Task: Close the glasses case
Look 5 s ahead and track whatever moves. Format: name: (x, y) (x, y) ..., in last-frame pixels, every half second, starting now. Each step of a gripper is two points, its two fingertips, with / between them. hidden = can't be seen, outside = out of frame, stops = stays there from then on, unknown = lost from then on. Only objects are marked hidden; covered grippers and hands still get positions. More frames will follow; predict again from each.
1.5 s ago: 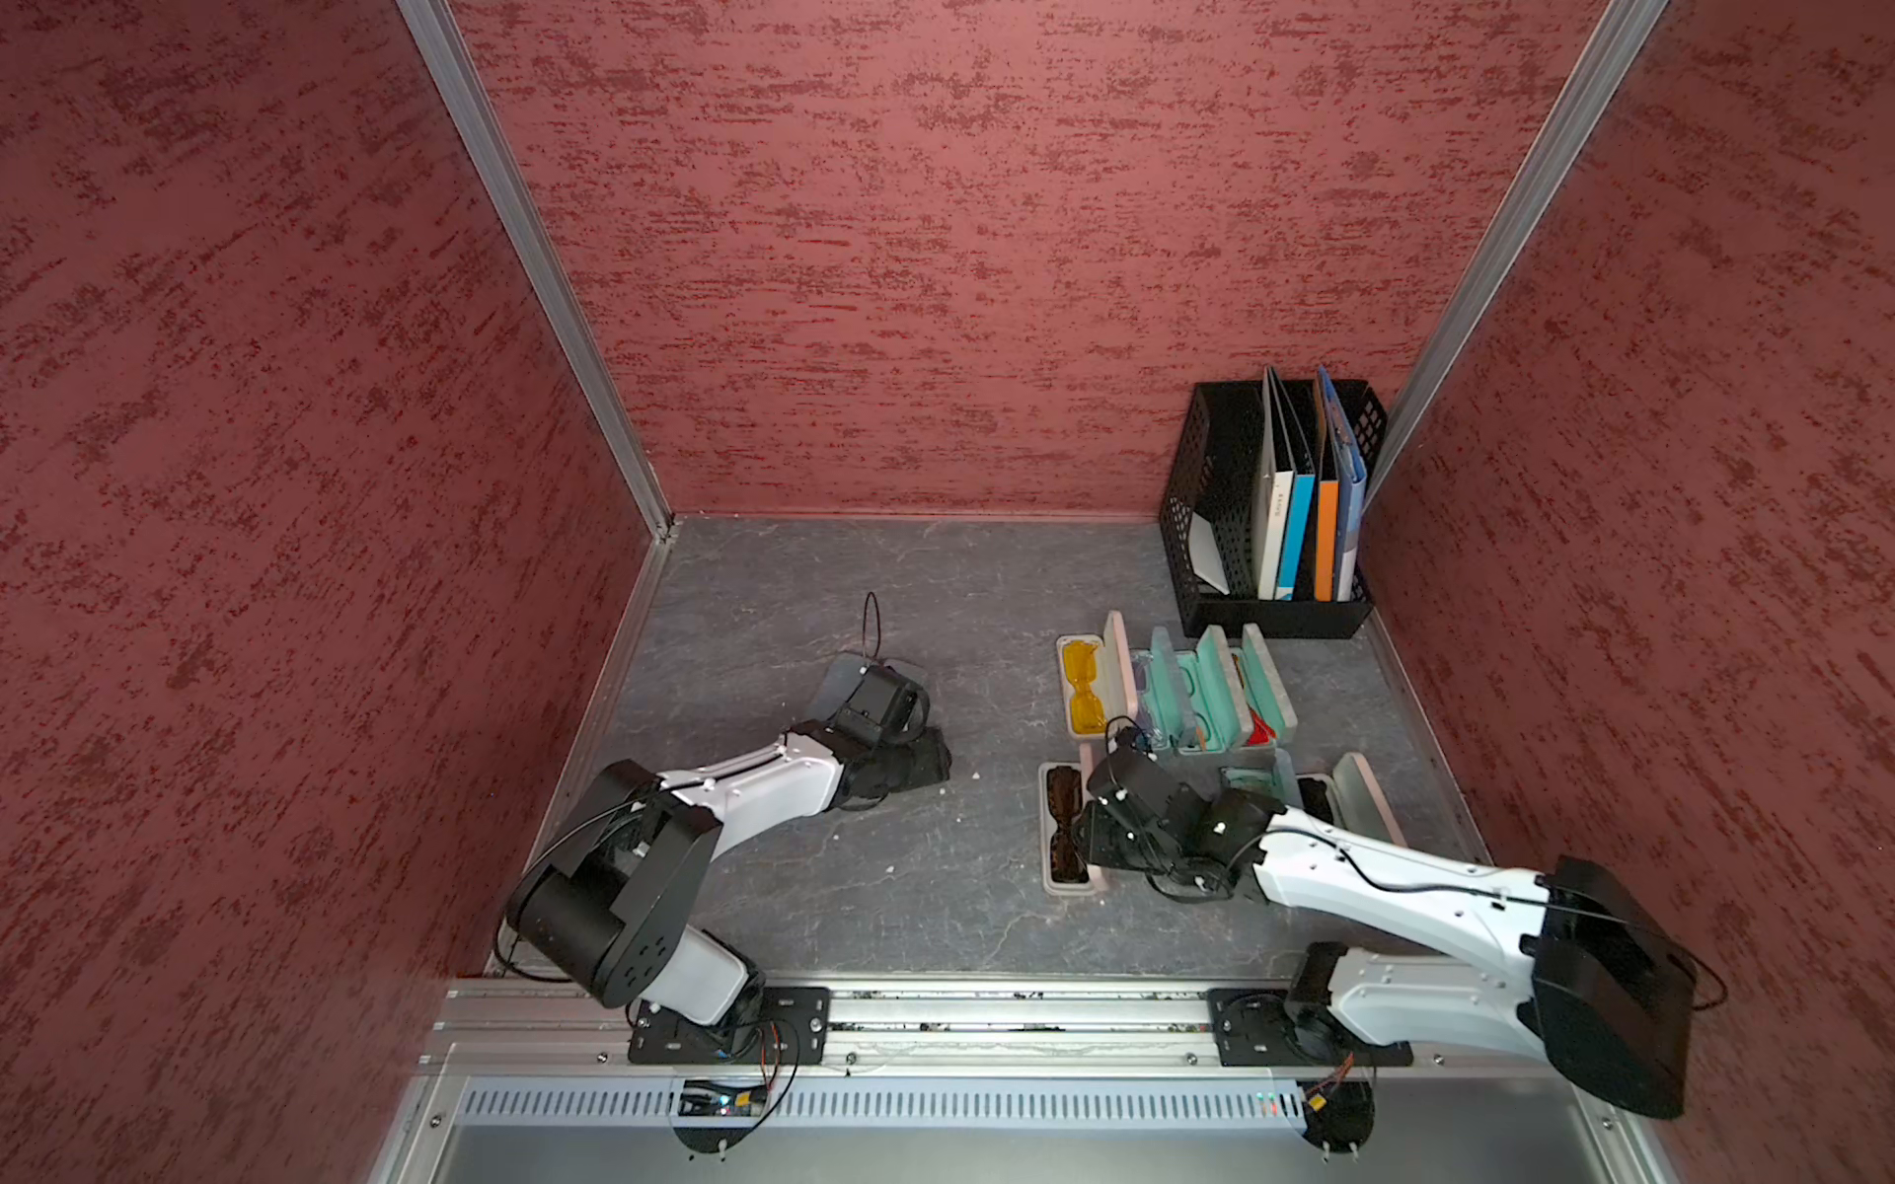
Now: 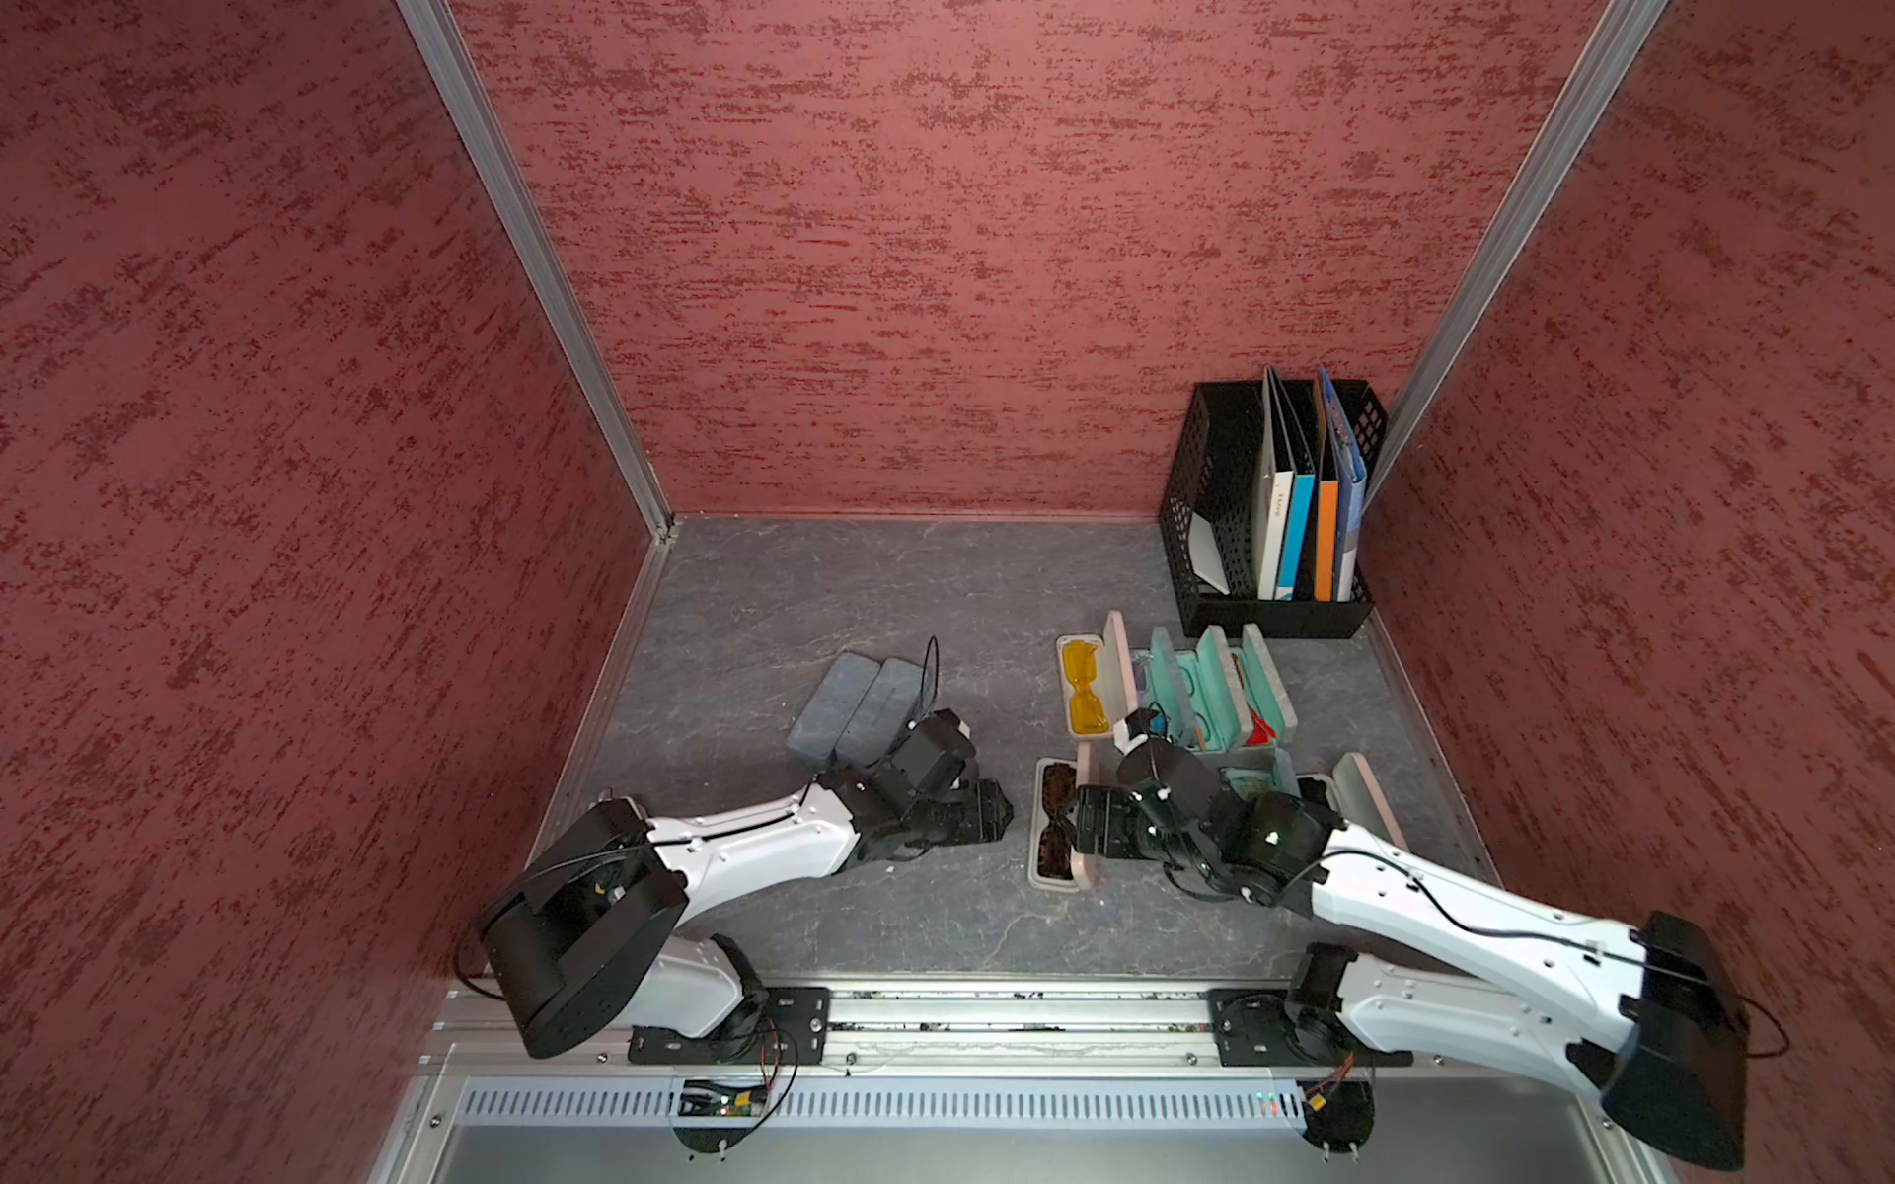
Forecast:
robot's left gripper: (966, 818)/(1012, 814) (983, 836)/(1026, 832) (1012, 827)/(1039, 824) (1023, 824)/(1039, 823) stops
robot's right gripper: (1060, 812)/(1119, 816) (1088, 804)/(1131, 807) (1086, 826)/(1104, 827) (1075, 827)/(1091, 828) (1073, 832)/(1088, 833) (1071, 834)/(1086, 834) (1065, 832)/(1079, 833) (1061, 831)/(1075, 832) stops

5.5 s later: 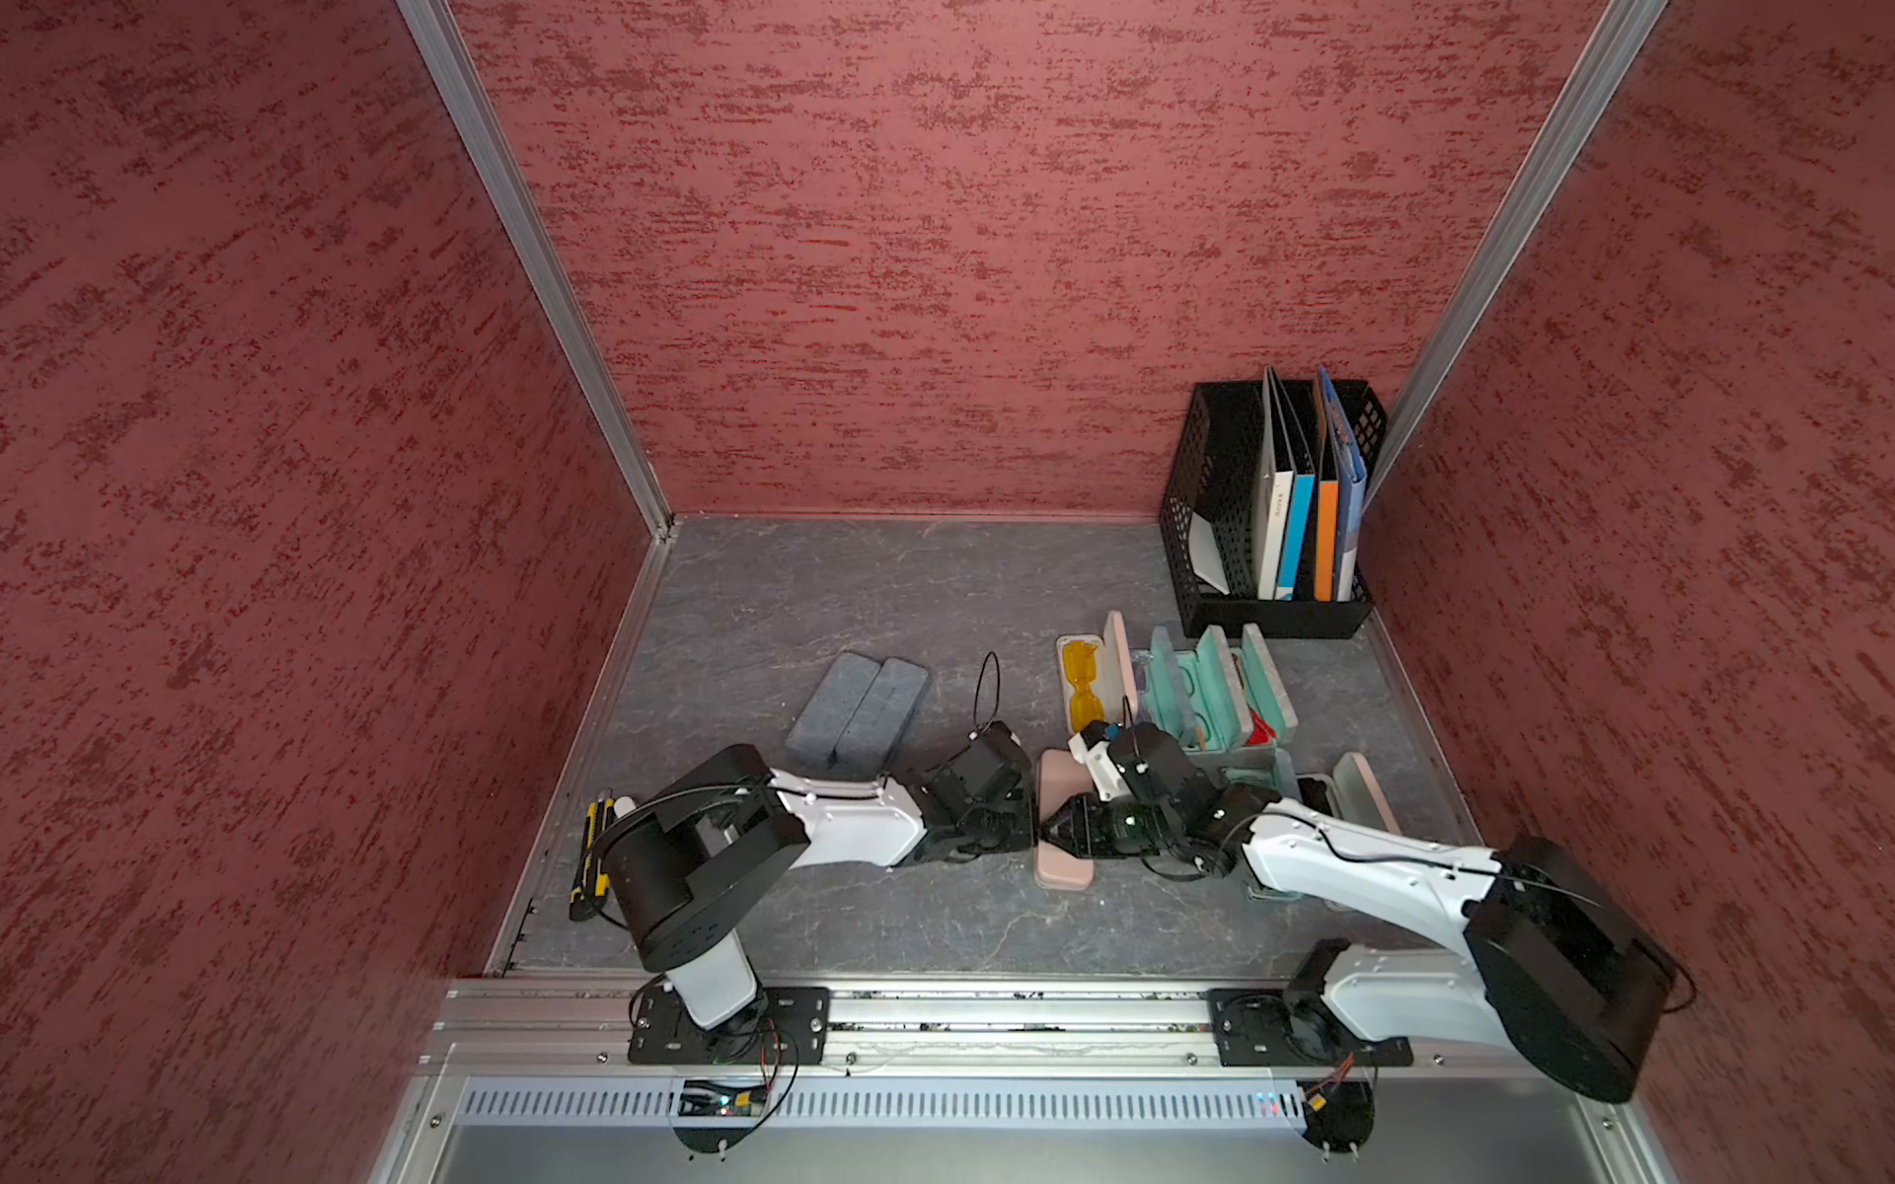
pink glasses case with brown sunglasses: (1063, 820) (1060, 820) (1058, 820) (1055, 821) (1033, 829) (1033, 829) (1033, 829) (1036, 829) (1039, 829) (1004, 796) (962, 757)
robot's left gripper: (1035, 828)/(1042, 828) (1020, 833)/(1041, 830) (1008, 834)/(1040, 828) (1002, 834)/(1045, 826) (977, 831)/(1032, 819) (1000, 811)/(1069, 807) (1023, 829)/(1098, 839) (1005, 836)/(1081, 859) (1002, 841)/(1072, 862) (970, 791)/(1023, 800) (912, 751)/(964, 755)
robot's right gripper: (1042, 832)/(1058, 833) (1040, 828)/(1058, 829) (1037, 824)/(1058, 825) (1041, 816)/(1069, 817) (1037, 814)/(1071, 816) (1093, 788)/(1151, 797) (1139, 813)/(1200, 824) (1137, 821)/(1198, 831) (1136, 823)/(1196, 832) stops

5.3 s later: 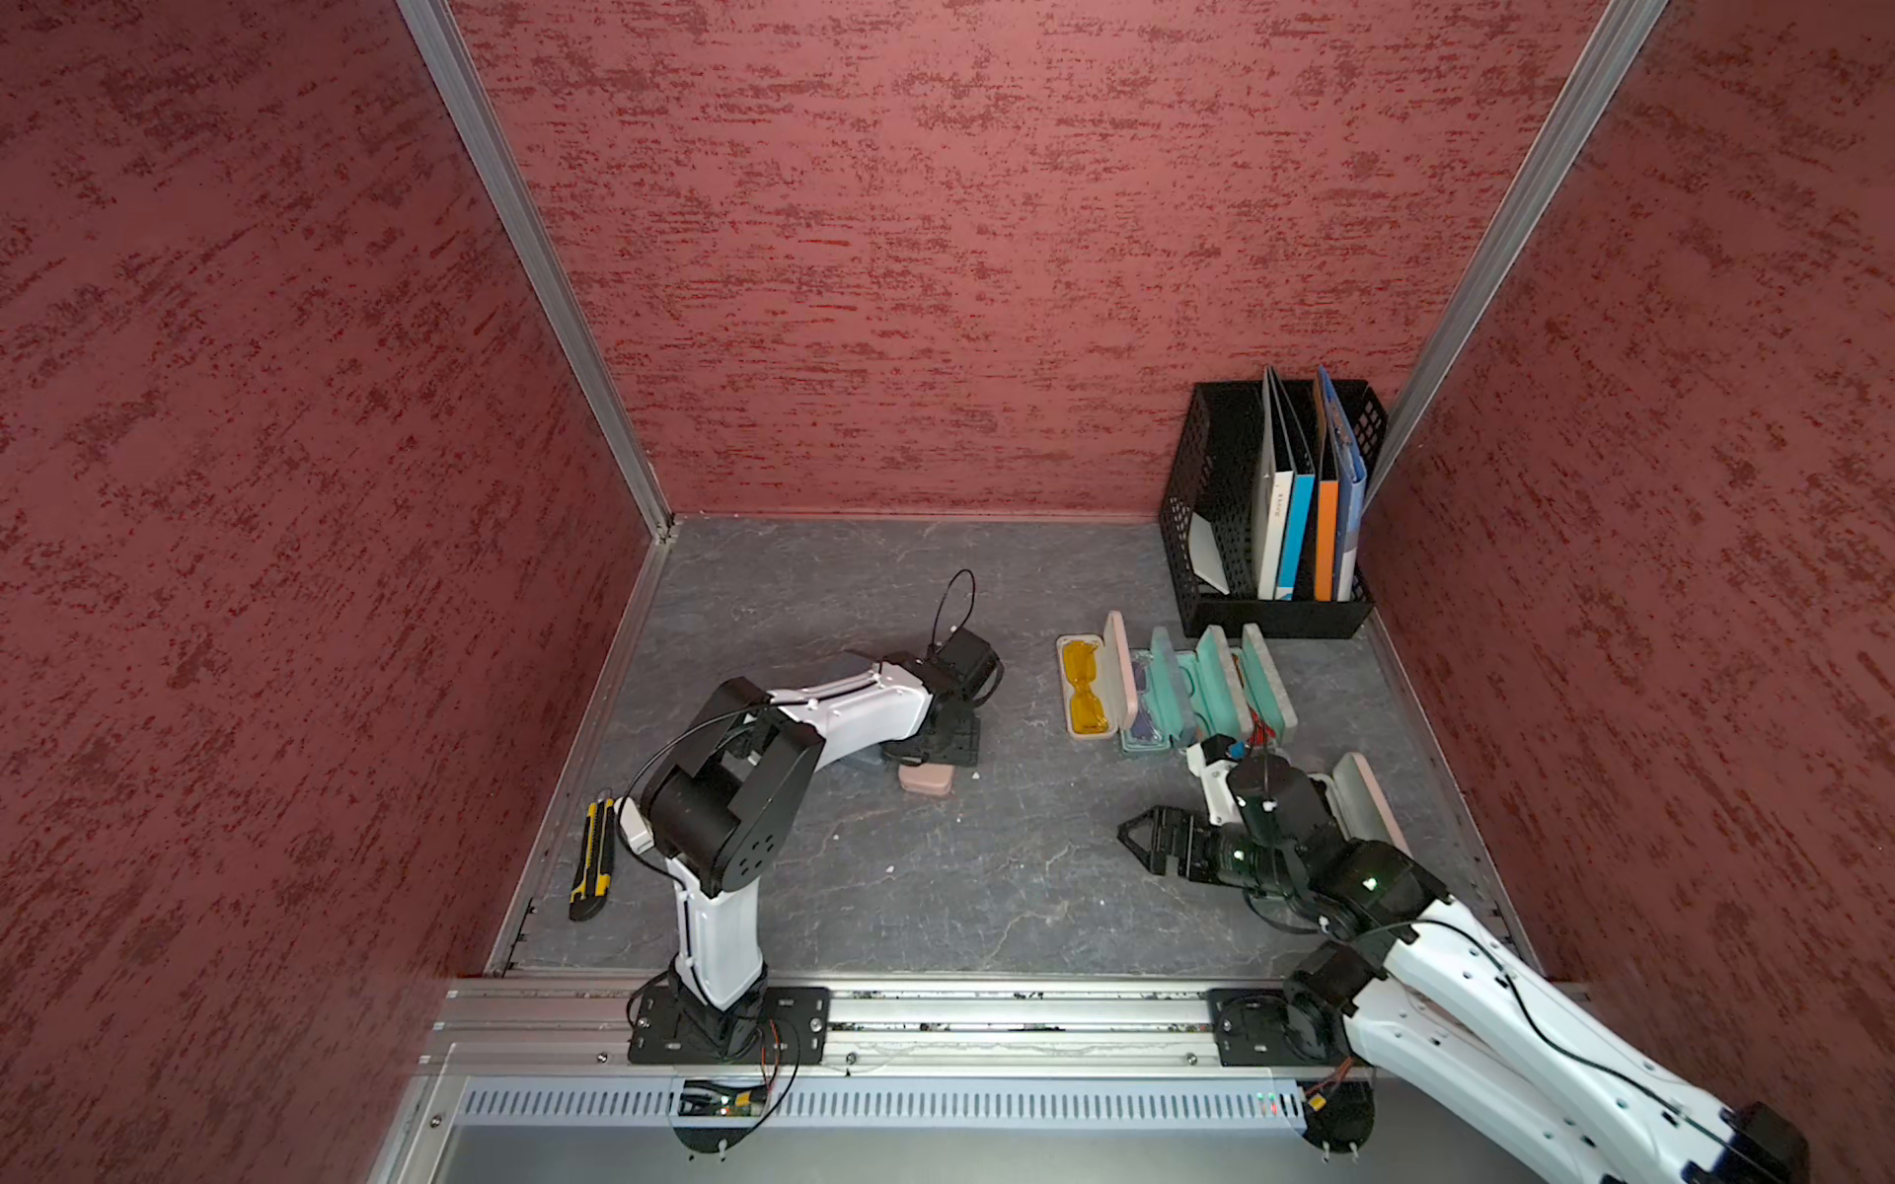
gray mint-lined case with yellow glasses: (1270, 823) (1270, 823) (1270, 823) (1270, 823) (1270, 823) (1262, 823) (1235, 822) (1168, 820) (1109, 820) (1085, 820) (1086, 825)
robot's left gripper: (905, 746)/(958, 751) (892, 741)/(954, 748) (935, 735)/(1005, 740) (981, 795)/(1051, 812) (1023, 848)/(1090, 906) (1018, 856)/(1082, 926) (989, 847)/(1054, 912) (982, 844)/(1047, 906) (954, 845)/(1020, 899) stops
robot's right gripper: (1122, 833)/(1181, 842) (1122, 836)/(1181, 845) (1163, 827)/(1235, 848) (1182, 825)/(1260, 848) (1177, 831)/(1251, 854) (1171, 837)/(1229, 855) (1159, 835)/(1196, 845) (1110, 845)/(1144, 851) (1050, 851)/(1084, 856) (1028, 846)/(1070, 852) (1016, 825)/(1070, 832)

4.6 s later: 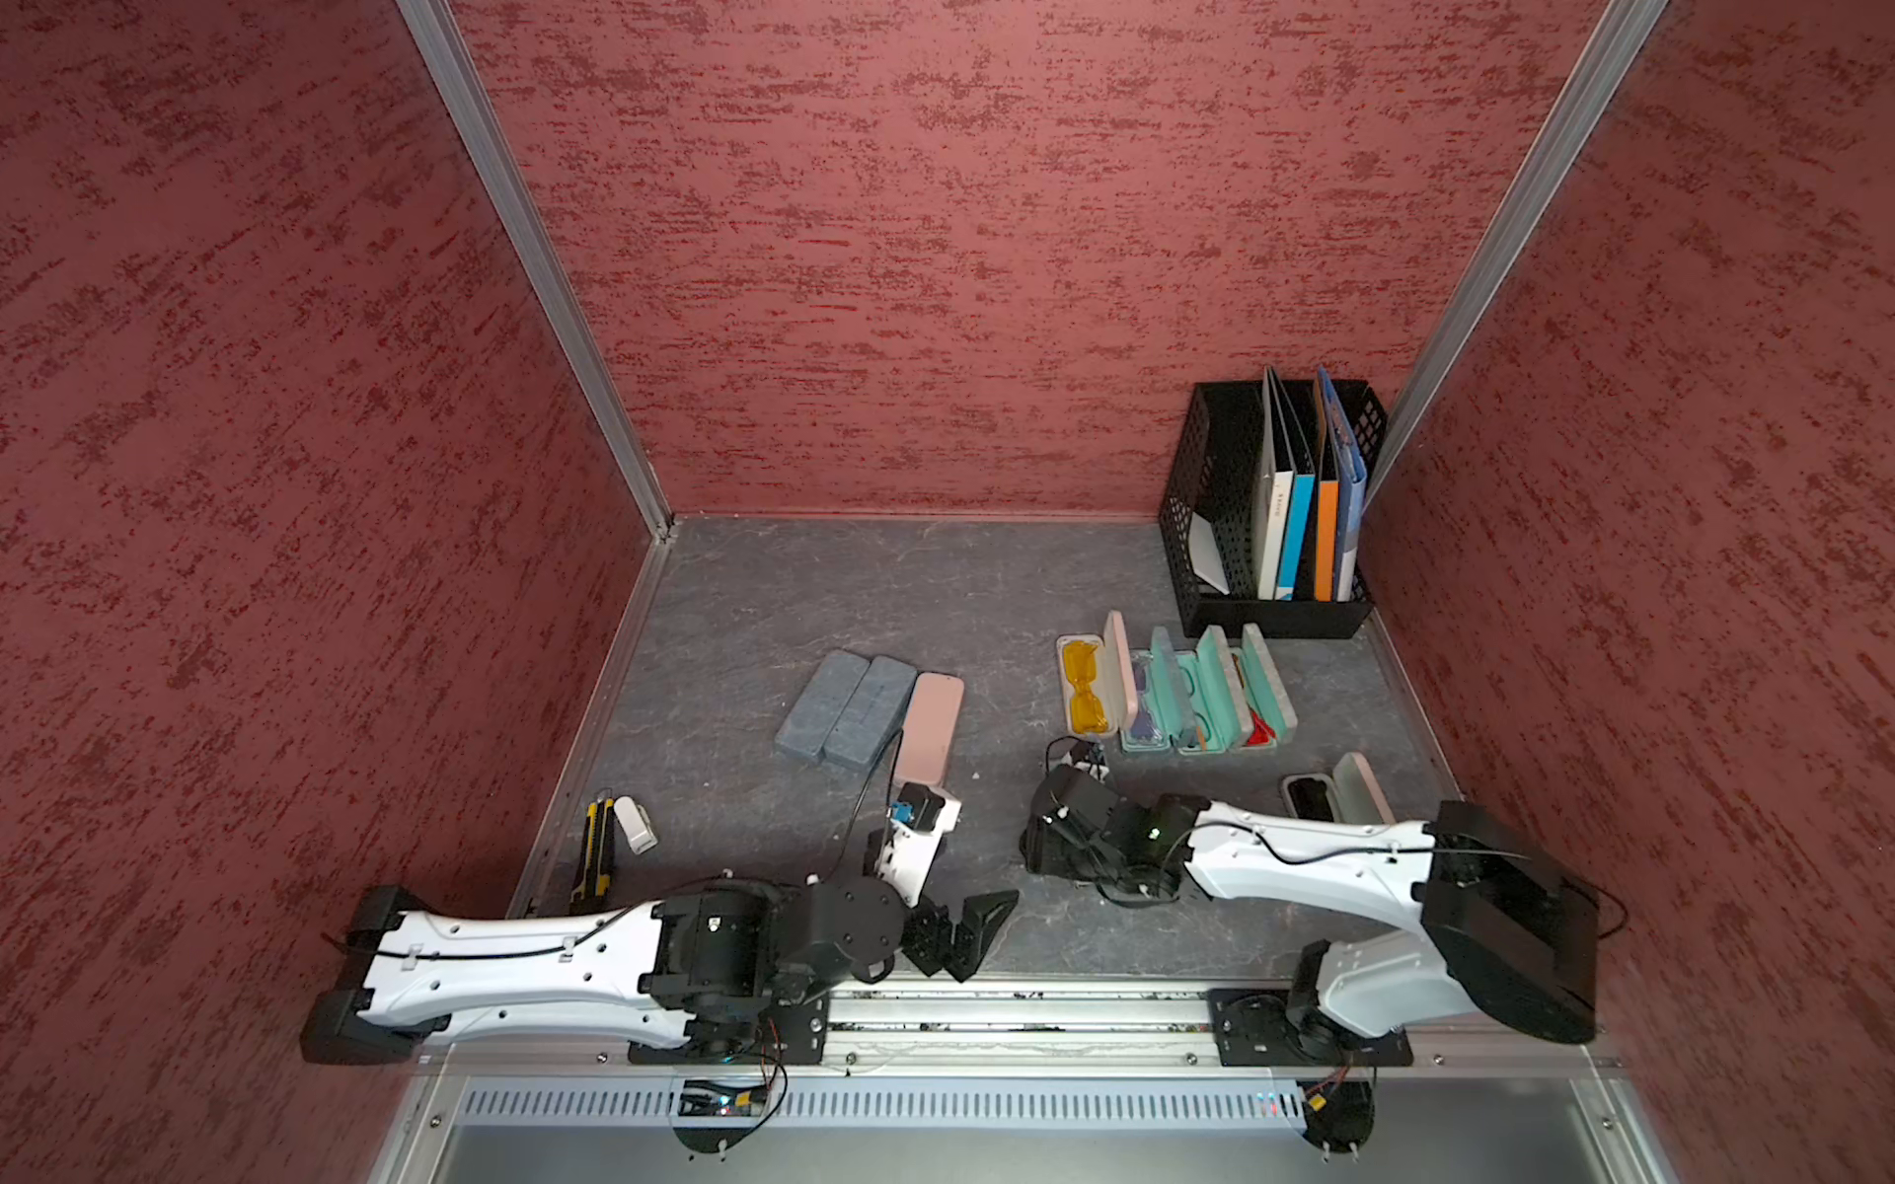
robot's left gripper: (949, 846)/(1016, 899) (953, 835)/(1020, 887) (952, 829)/(1023, 871) (1000, 789)/(1067, 815) (1044, 787)/(1086, 812) (1046, 790)/(1078, 809) (1050, 798)/(1069, 809) (1045, 805)/(1059, 812) (1032, 824)/(1047, 830) (1033, 842)/(1049, 847) (1040, 845)/(1054, 850)
robot's right gripper: (1024, 843)/(1069, 850) (1017, 820)/(1073, 826) (1046, 803)/(1103, 803) (1111, 835)/(1168, 838) (1132, 864)/(1183, 870) (1132, 876)/(1182, 881) (1131, 883)/(1181, 888) (1120, 881)/(1167, 885) (1098, 873)/(1143, 876) (1076, 845)/(1119, 847) (1079, 845)/(1107, 846)

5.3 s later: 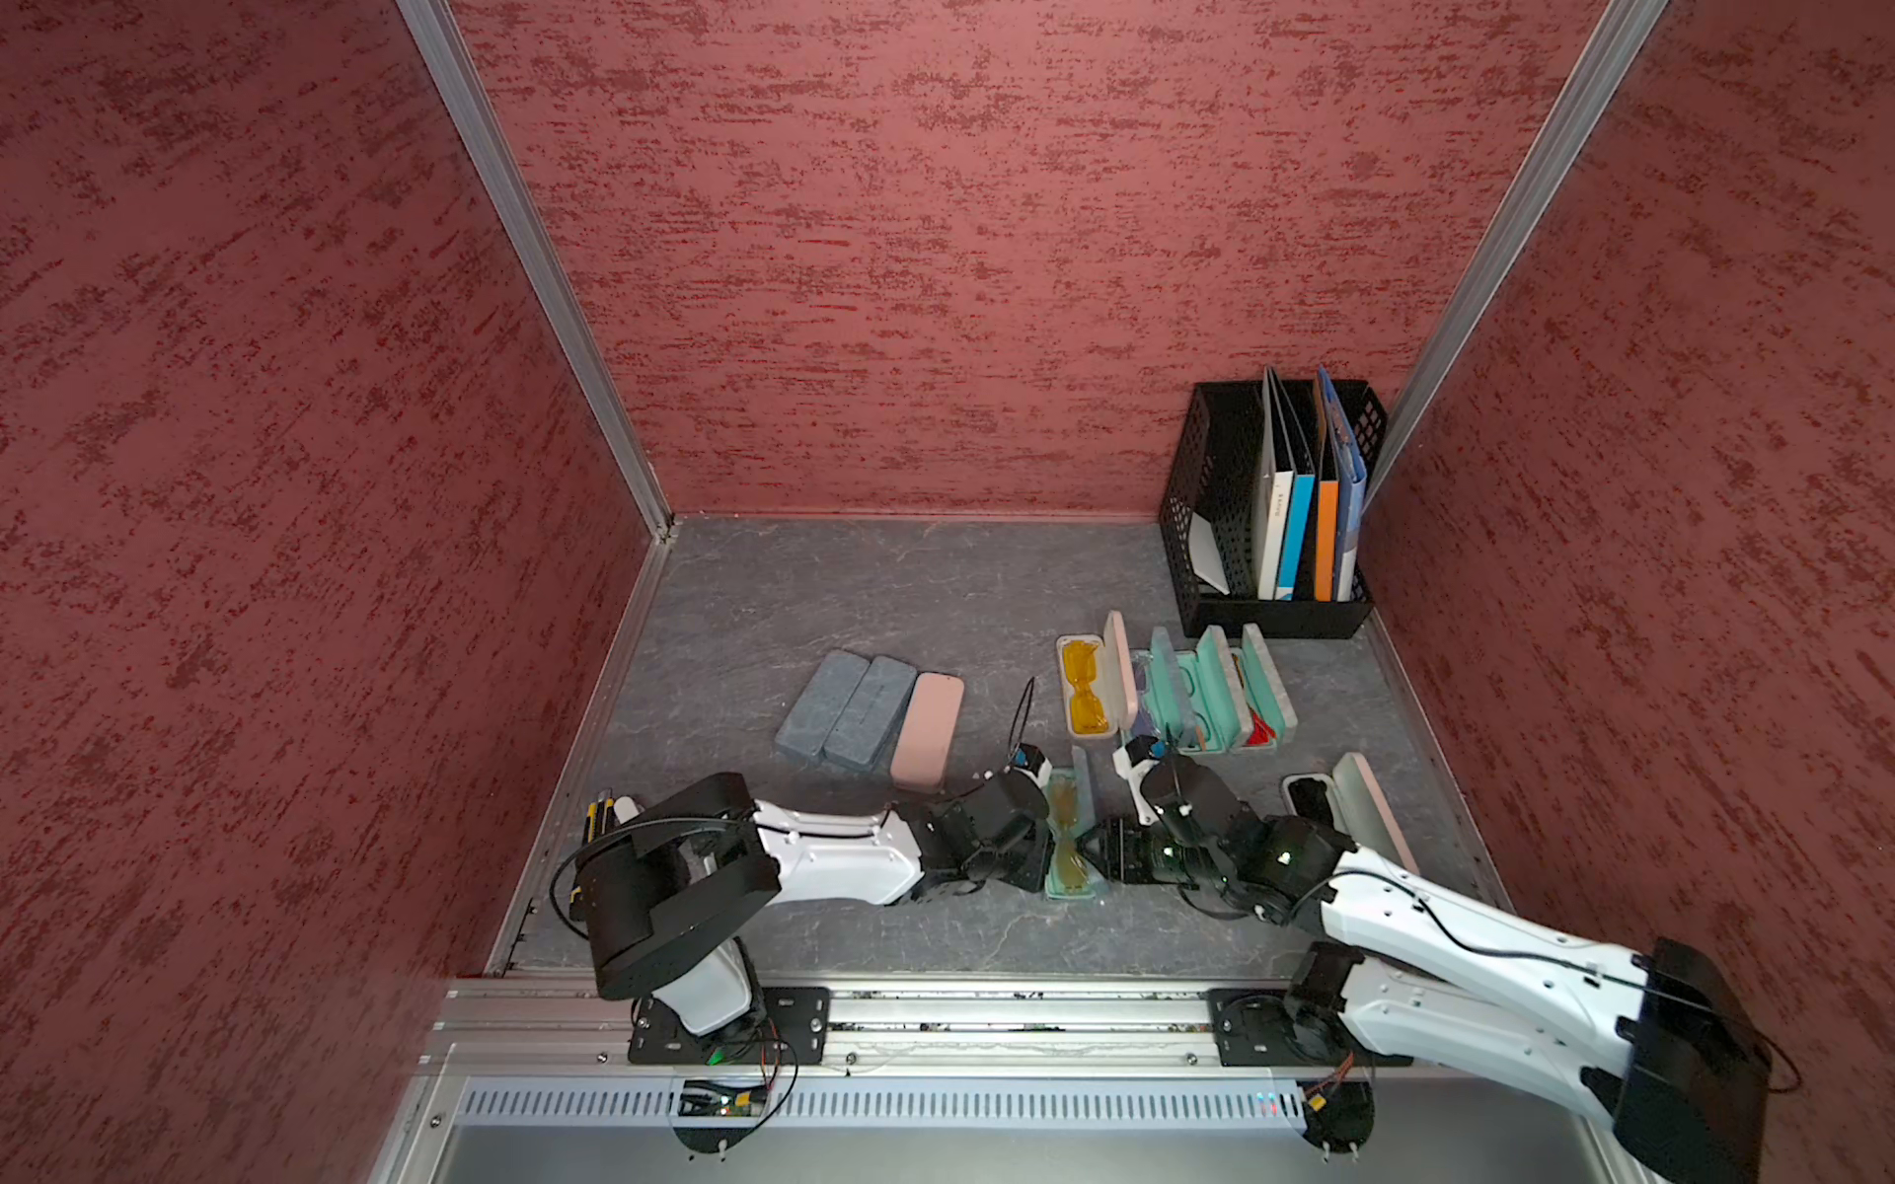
gray mint-lined case with yellow glasses: (1072, 823) (1072, 826) (1072, 826) (1073, 827) (1075, 829) (1076, 829) (1077, 829) (1088, 829) (1083, 824) (1044, 796) (1012, 746)
robot's left gripper: (1042, 845)/(1054, 850) (1042, 845)/(1053, 849) (1042, 845)/(1054, 849) (1031, 847)/(1043, 851) (1016, 834)/(1043, 843) (1003, 825)/(1070, 844) (1023, 833)/(1096, 851) (1035, 838)/(1108, 859) (1044, 848)/(1114, 878) (980, 820)/(1036, 838) (960, 769)/(1013, 781)
robot's right gripper: (1079, 844)/(1102, 845) (1073, 842)/(1094, 842) (1063, 840)/(1082, 841) (1051, 840)/(1072, 841) (1047, 842)/(1077, 843) (1088, 823)/(1145, 827) (1151, 832)/(1210, 837) (1155, 840)/(1215, 845) (1154, 843)/(1213, 847) (1145, 846)/(1204, 850) (1134, 844)/(1192, 848)

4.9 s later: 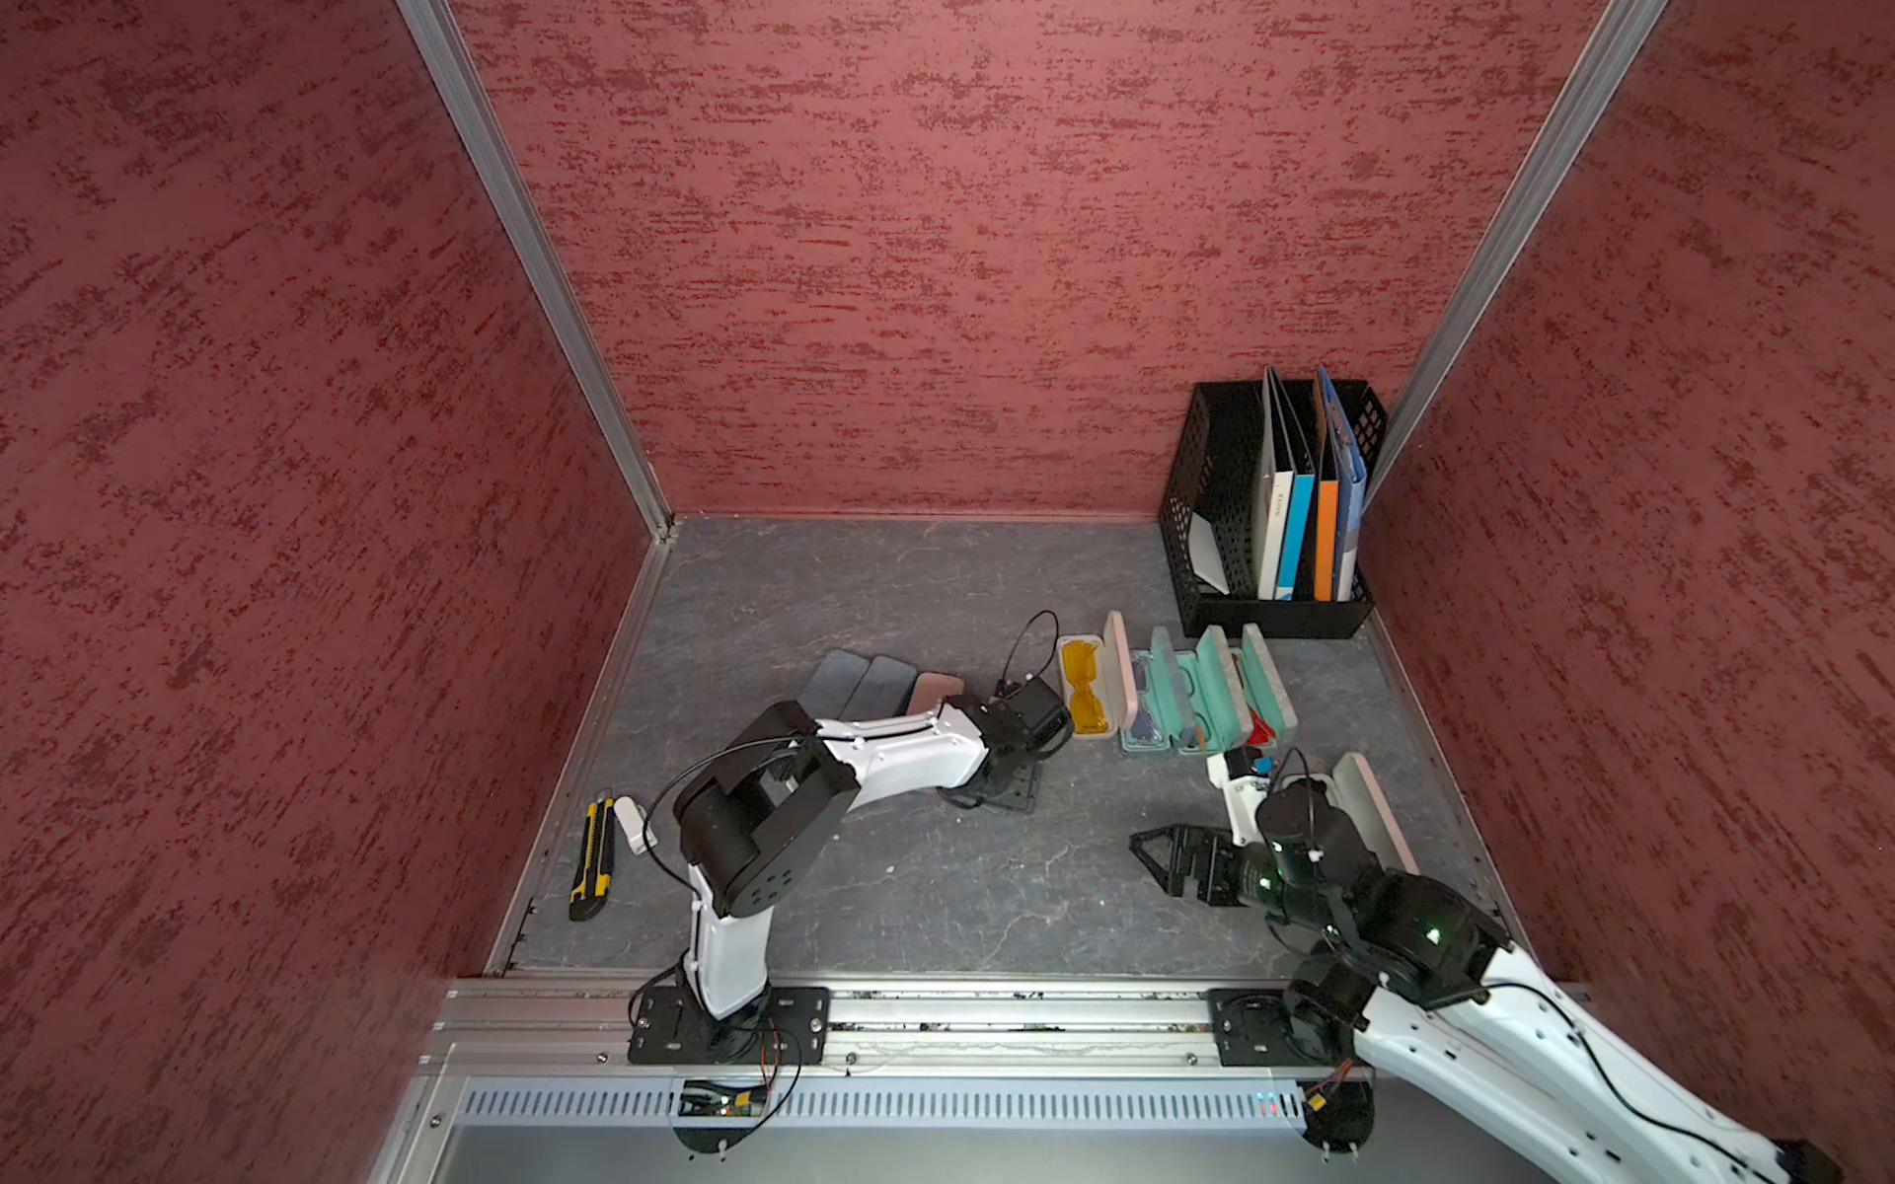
robot's left gripper: (964, 778)/(1018, 792) (946, 759)/(1009, 773) (998, 748)/(1075, 770) (1022, 824)/(1099, 869) (1025, 853)/(1104, 901) (1007, 860)/(1084, 908) (1002, 866)/(1078, 916) (994, 866)/(1069, 915) (984, 872)/(1056, 921) stops
robot's right gripper: (1135, 843)/(1193, 847) (1138, 844)/(1200, 851) (1213, 818)/(1292, 849) (1239, 800)/(1316, 841) (1227, 797)/(1298, 840) (1215, 803)/(1284, 845) (1206, 800)/(1272, 841) (1220, 777)/(1290, 818) (1231, 791)/(1298, 833) (1241, 781)/(1308, 827) (1238, 768)/(1303, 812)

